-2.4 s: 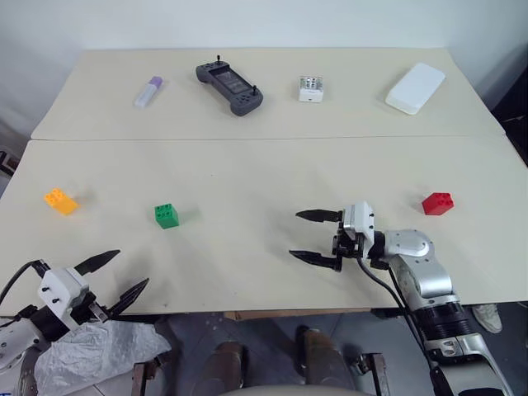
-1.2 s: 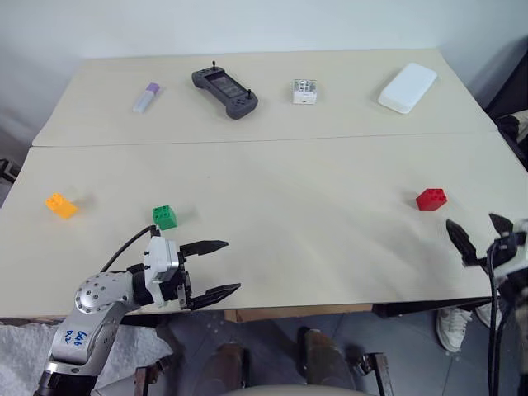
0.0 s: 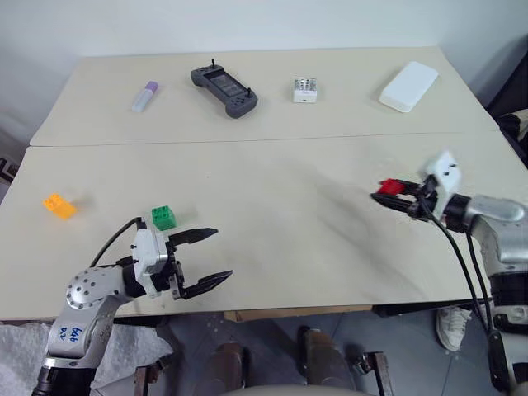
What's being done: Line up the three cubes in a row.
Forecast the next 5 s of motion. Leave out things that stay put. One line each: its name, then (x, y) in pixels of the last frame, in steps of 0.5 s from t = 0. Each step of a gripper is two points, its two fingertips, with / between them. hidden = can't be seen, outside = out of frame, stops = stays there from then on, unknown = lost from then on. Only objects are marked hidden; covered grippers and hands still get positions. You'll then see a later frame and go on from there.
red toy block: (391, 189) (326, 201) (309, 207) (314, 209) (319, 210) stops
green toy block: (163, 218) (161, 219) (160, 219) (167, 216) (172, 214) (174, 214) (187, 213) (220, 213) (252, 213) (273, 208) (274, 207)
yellow toy block: (59, 206) (54, 208) (51, 208) (63, 202) (71, 198) stops
left gripper: (219, 230)/(233, 271) (208, 234)/(225, 272) (172, 236)/(199, 267) (95, 272)/(136, 284) (98, 256)/(142, 256) (153, 214)/(188, 210) (176, 215)/(196, 213) (212, 211)/(224, 216) (248, 207)/(253, 219) (271, 200)/(274, 216) (262, 195)/(266, 219)
right gripper: (384, 181)/(370, 195) (313, 196)/(313, 212) (304, 183)/(305, 212) (320, 184)/(319, 223) (327, 196)/(325, 236) (325, 200)/(324, 241) (330, 203)/(328, 243) (349, 212)/(342, 251) (368, 221)/(357, 259) (380, 227)/(365, 265) (372, 227)/(358, 265)

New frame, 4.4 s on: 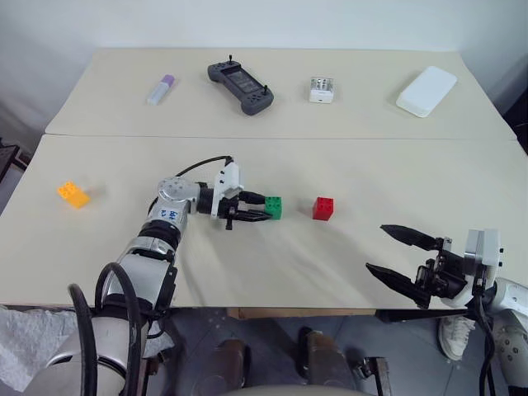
yellow toy block: (73, 195) (73, 195) (66, 199) (73, 195) (70, 197) (76, 192) (84, 186) (92, 180) (199, 185) (224, 202) (222, 205)
left gripper: (271, 200)/(273, 216) (273, 196)/(276, 218) (217, 192)/(229, 222) (70, 256)/(109, 260) (33, 248)/(74, 235) (46, 225)/(80, 211) (63, 203)/(90, 192) (80, 181)/(100, 173) (198, 176)/(207, 190) (224, 191)/(230, 209) (198, 198)/(206, 221)
right gripper: (380, 226)/(365, 264) (379, 233)/(364, 271) (344, 204)/(334, 245) (310, 197)/(306, 241) (300, 200)/(298, 245) (298, 201)/(296, 245) (298, 201)/(294, 244) (297, 200)/(292, 243) (329, 203)/(319, 244) (347, 210)/(332, 251) (358, 208)/(346, 250)

